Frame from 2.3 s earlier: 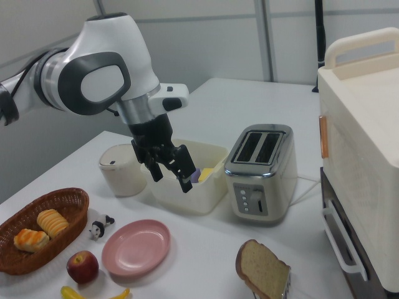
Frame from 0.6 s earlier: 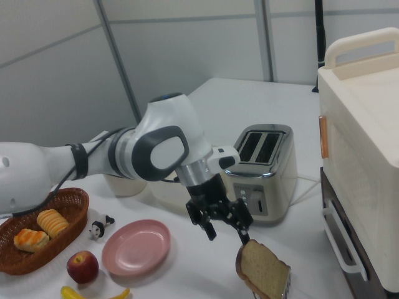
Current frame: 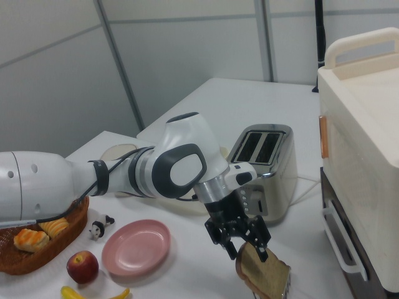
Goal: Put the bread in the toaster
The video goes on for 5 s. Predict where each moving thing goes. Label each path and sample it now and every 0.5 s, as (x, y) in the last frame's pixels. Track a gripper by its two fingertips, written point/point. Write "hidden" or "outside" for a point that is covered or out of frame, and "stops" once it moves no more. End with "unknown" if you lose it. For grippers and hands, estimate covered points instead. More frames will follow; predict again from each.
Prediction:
slice of bread: (263, 274) (272, 248) (281, 221) (270, 189) (255, 157) (240, 124) (236, 133) (235, 138) (236, 130) (237, 122) (239, 131)
gripper: (265, 258)/(236, 257) (260, 260)/(255, 260) (273, 218)/(268, 219) (253, 147)/(249, 147) (234, 112)/(231, 112) (227, 118)/(224, 117) (226, 142)/(223, 141) (224, 146)/(218, 144) (224, 141)/(221, 141) (225, 129)/(223, 128) (230, 139)/(226, 139)

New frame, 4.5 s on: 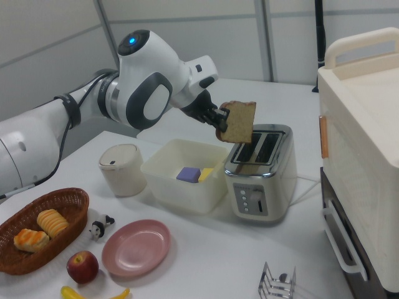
slice of bread: (237, 122) (239, 131) (242, 139) (245, 144) (245, 144) (245, 144) (246, 143) stops
gripper: (225, 129)/(223, 128) (230, 139)/(226, 139) (233, 140)/(222, 138) (237, 141)/(225, 139) (244, 151)/(228, 148) (249, 158)/(234, 155) (240, 153)/(237, 153) (240, 139)/(230, 138) (241, 143)/(231, 142) (243, 160)/(231, 157) (241, 160)/(234, 159)

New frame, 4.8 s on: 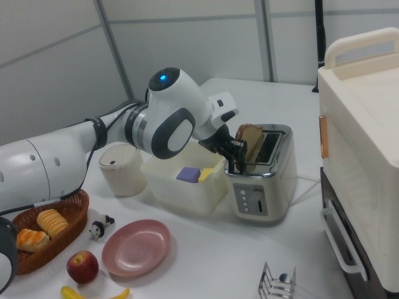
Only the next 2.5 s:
gripper: (243, 161)/(232, 158) (240, 158)/(236, 157) (236, 153)/(231, 152) (237, 154)/(230, 152) (236, 155)/(218, 150) (199, 178)/(175, 166)

